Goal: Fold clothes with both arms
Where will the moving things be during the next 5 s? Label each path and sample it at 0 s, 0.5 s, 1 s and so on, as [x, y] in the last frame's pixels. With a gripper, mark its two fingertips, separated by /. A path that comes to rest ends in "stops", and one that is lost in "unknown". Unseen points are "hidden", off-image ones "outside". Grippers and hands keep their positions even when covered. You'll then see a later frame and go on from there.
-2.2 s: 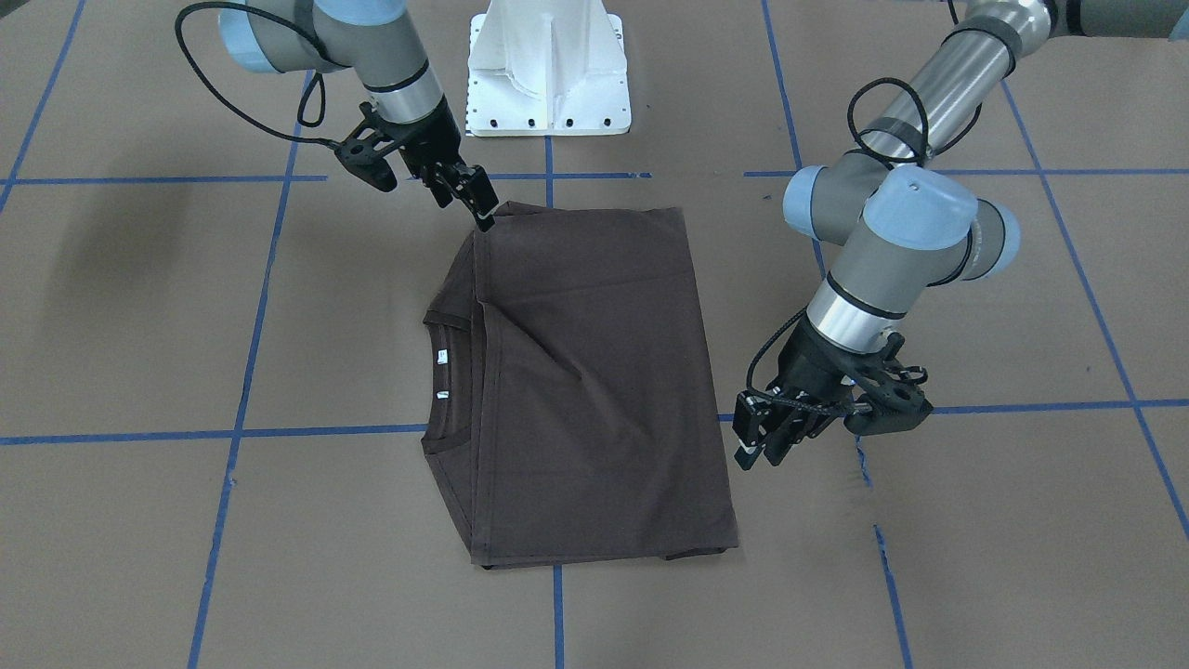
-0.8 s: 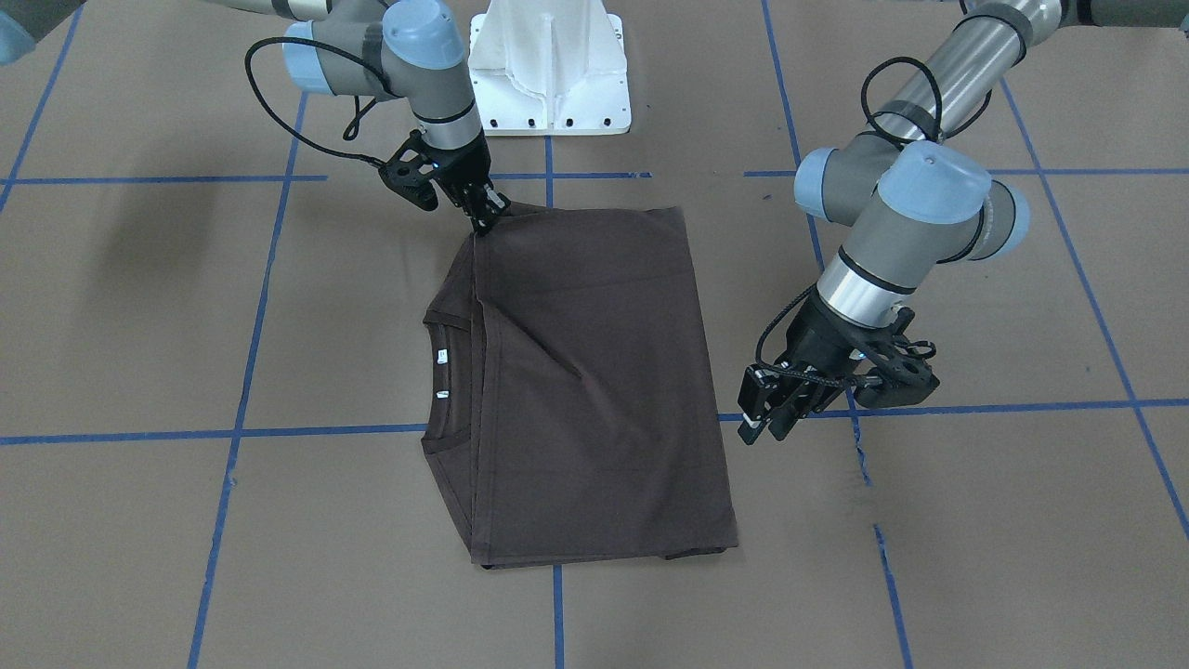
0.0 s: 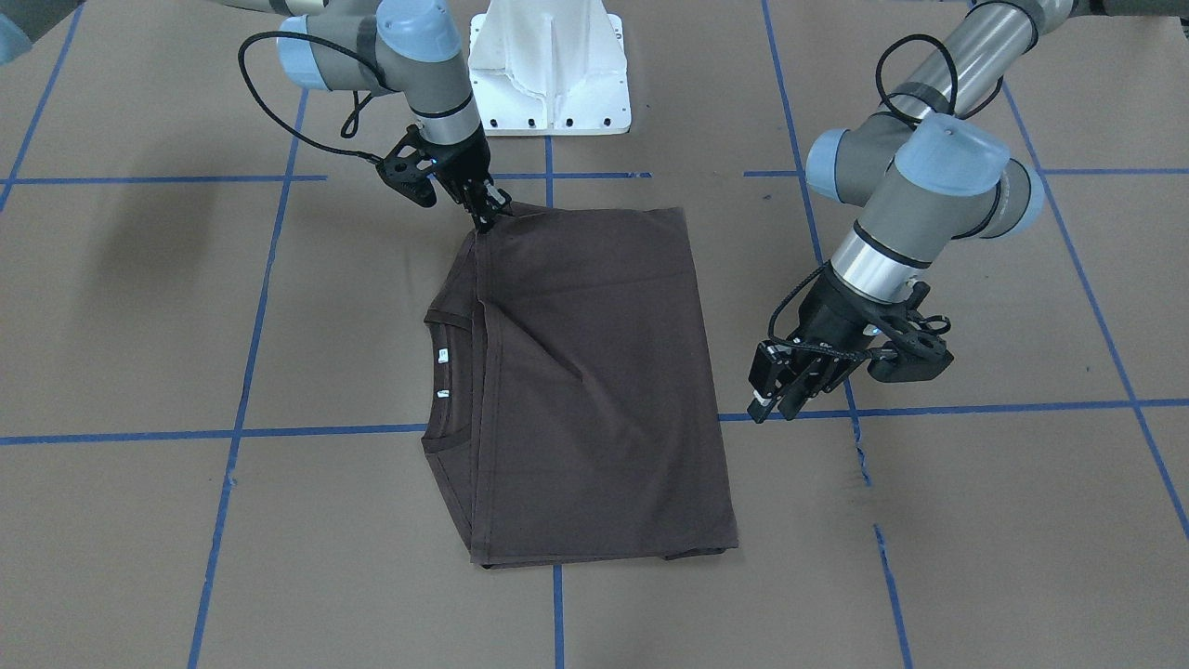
dark brown T-shirt: [580, 385] [578, 381] [576, 377] [574, 374] [574, 374] [574, 374] [574, 374] [568, 354] [561, 334] stops
robot's left gripper: [783, 416]/[755, 418] [741, 331]/[715, 333] [701, 245]/[676, 249] [690, 223]/[665, 229] [688, 218]/[664, 224] [683, 217]/[664, 222] [682, 214]/[663, 219] [671, 214]/[670, 214] [658, 184]/[657, 184] [638, 134]/[637, 134] [627, 145]/[627, 145]
robot's right gripper: [487, 230]/[486, 229] [485, 213]/[485, 213] [486, 209]/[485, 208] [486, 208]/[485, 208] [487, 208]/[486, 207] [488, 205]/[487, 205] [487, 205]/[486, 204] [487, 205]/[486, 204] [473, 192]/[472, 191] [455, 140]/[454, 139] [453, 177]/[452, 177]

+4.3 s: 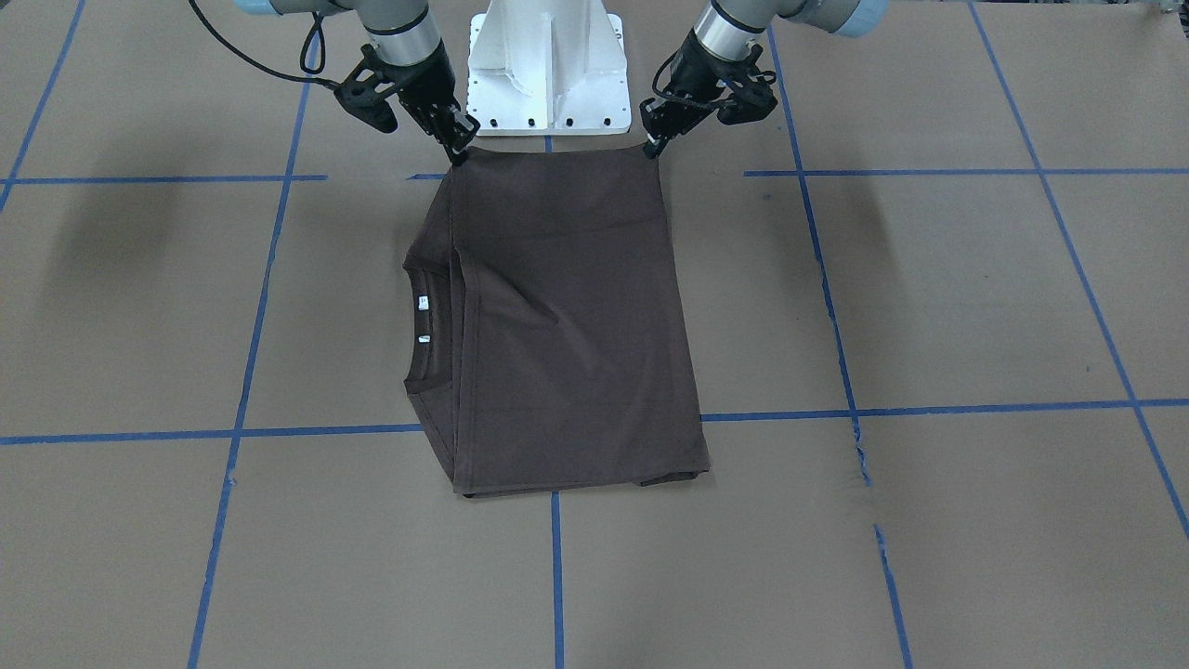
dark brown T-shirt: [557, 323] [556, 328] [554, 332] [552, 336] [552, 348] [553, 361] [554, 373] stops
robot's left gripper: [648, 157]/[647, 157] [625, 125]/[625, 125] [636, 175]/[635, 175] [654, 258]/[653, 258] [674, 379]/[673, 379] [717, 475]/[703, 479] [767, 465]/[714, 478] [812, 442]/[762, 454] [826, 441]/[777, 453] [834, 439]/[786, 452] [837, 438]/[789, 452]
robot's right gripper: [462, 162]/[461, 161] [450, 146]/[449, 145] [451, 204]/[450, 203] [449, 278]/[448, 277] [459, 387]/[458, 386] [465, 479]/[437, 461] [497, 456]/[437, 422] [548, 327]/[503, 310] [561, 270]/[554, 268] stops

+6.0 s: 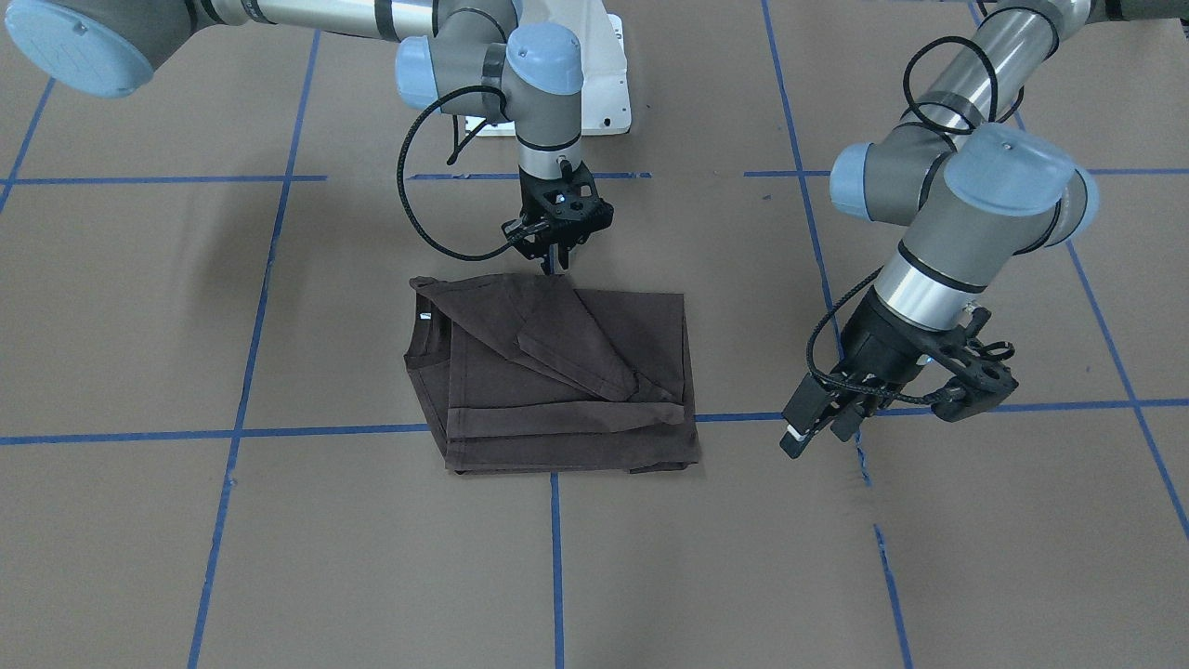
dark brown T-shirt: [554, 374] [554, 374] [554, 374] [554, 374] [554, 375] [554, 377] [551, 380] [544, 386] stops
robot's left gripper: [836, 438]/[789, 452] [836, 438]/[789, 452] [836, 438]/[789, 452] [835, 436]/[788, 451] [836, 435]/[790, 449] [835, 433]/[788, 448] [832, 432]/[786, 447] [831, 432]/[785, 447] [846, 428]/[798, 439] [967, 434]/[905, 423] [1173, 435]/[1094, 411]
robot's right gripper: [564, 268]/[548, 273] [562, 275]/[546, 280] [557, 279]/[551, 281] [549, 293]/[549, 293] [504, 352]/[504, 352] [472, 418]/[472, 418] [447, 471]/[447, 471] [443, 480]/[429, 484] [387, 481]/[310, 504] [154, 475]/[66, 484] outside

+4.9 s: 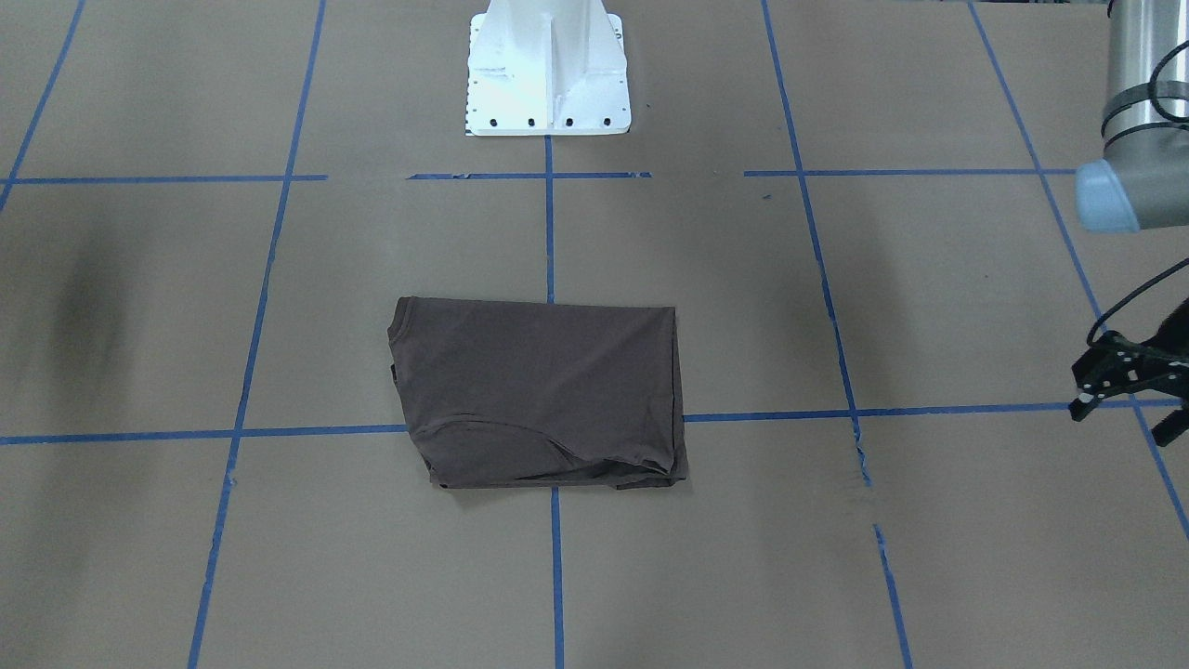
robot's left gripper: [1150, 439]/[1073, 415] outside outside outside outside outside outside outside outside stops

